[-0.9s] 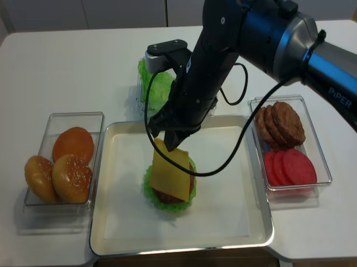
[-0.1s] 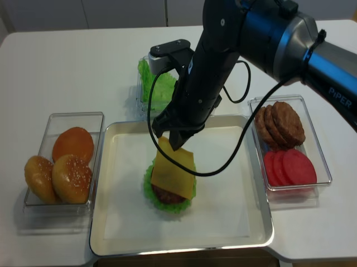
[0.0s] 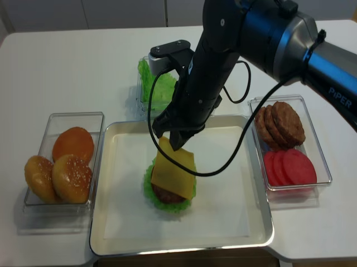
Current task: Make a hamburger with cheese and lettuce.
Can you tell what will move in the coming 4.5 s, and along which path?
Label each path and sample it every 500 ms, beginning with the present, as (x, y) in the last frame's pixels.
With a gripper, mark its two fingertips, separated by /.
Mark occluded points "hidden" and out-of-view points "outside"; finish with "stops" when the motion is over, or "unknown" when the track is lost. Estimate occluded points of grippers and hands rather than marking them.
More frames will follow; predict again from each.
black robot gripper: (175, 151)/(177, 148) (173, 152)/(180, 144) (195, 131)/(201, 123) (217, 109)/(221, 102) (245, 92)/(247, 84) outside outside outside outside outside

